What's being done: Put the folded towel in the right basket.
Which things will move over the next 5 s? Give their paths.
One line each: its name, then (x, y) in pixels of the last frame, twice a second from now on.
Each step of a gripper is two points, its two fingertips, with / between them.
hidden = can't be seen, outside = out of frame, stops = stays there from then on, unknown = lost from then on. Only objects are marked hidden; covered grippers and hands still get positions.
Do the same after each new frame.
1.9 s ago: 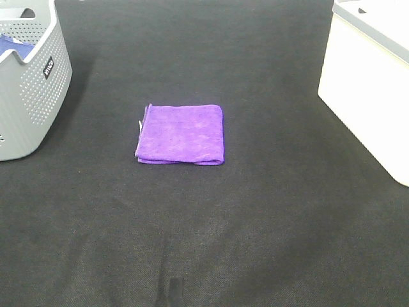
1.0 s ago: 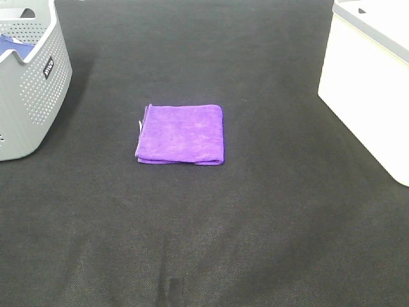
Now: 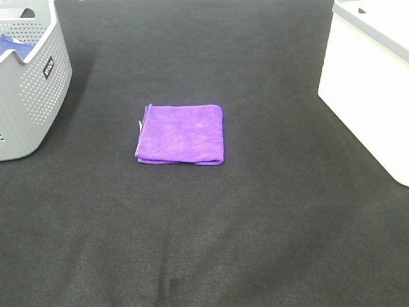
purple folded towel: (181, 134) (181, 134) (181, 134) (181, 134) (181, 134) (181, 134) (181, 134) (181, 134) (181, 134) (174, 136) (153, 142)
black robot gripper: outside outside outside outside outside outside (292, 82)/(350, 109) (212, 85)/(255, 109) (207, 109)/(246, 131) (173, 120)/(212, 140) (138, 130)/(159, 142)

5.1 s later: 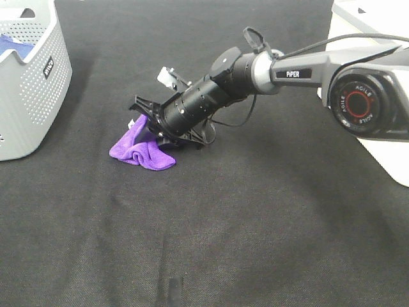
purple folded towel: (144, 145) (154, 131) (258, 15) hidden hidden hidden hidden hidden hidden hidden hidden
black robot gripper: (136, 134)/(146, 142) (139, 128)/(147, 132) outside outside outside outside outside outside outside outside outside

